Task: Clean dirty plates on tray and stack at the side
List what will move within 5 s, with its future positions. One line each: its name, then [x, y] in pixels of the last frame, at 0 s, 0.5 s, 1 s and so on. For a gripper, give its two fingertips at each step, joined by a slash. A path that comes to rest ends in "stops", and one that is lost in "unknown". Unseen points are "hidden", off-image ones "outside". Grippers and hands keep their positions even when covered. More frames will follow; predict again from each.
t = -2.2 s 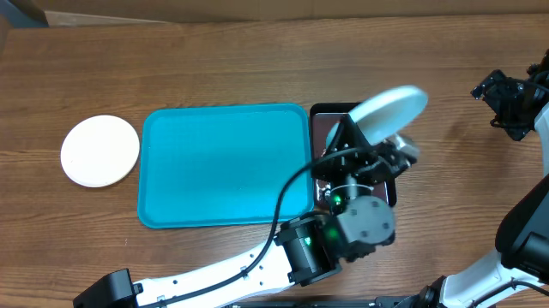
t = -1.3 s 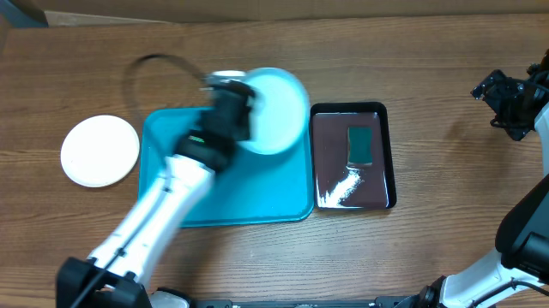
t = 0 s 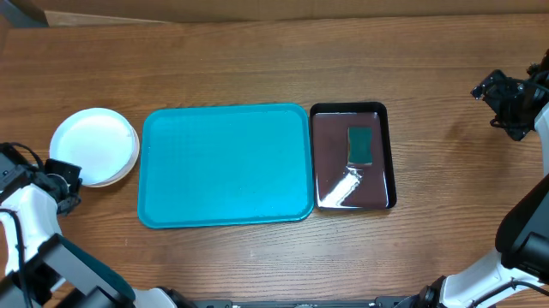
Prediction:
robot's left gripper: [75, 181]/[75, 181] [78, 183]/[78, 181] [92, 179]/[103, 151] [160, 138]/[188, 119] [198, 136]/[231, 125] stops
robot's right gripper: [474, 91]/[503, 120] [474, 91]/[503, 120] [474, 91]/[503, 120] [474, 91]/[503, 120] [474, 91]/[503, 120] [474, 91]/[503, 120] [443, 83]/[474, 108] [387, 58]/[427, 71] [427, 79]/[481, 80] [470, 161]/[546, 140] [441, 179]/[507, 161]

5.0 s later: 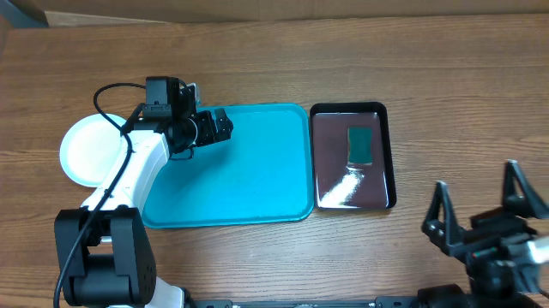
robot's left gripper: [197, 136]/[231, 125] [197, 136]/[231, 125] [197, 135]/[231, 125] [197, 136]/[231, 125] [197, 136]/[231, 125] [197, 136]/[231, 125] [197, 136]/[231, 125] [193, 128]/[228, 118] [139, 104]/[190, 101] [121, 176]/[175, 173] [113, 169]/[170, 170]
robot's right gripper: [441, 179]/[507, 161] [416, 169]/[471, 158] [404, 169]/[454, 161] [396, 176]/[441, 170] stops

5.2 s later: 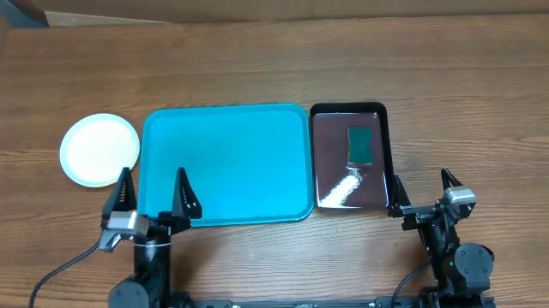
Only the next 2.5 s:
robot's left gripper: [130, 167]/[180, 167] [152, 177]/[195, 173] [156, 183]/[197, 178] stops

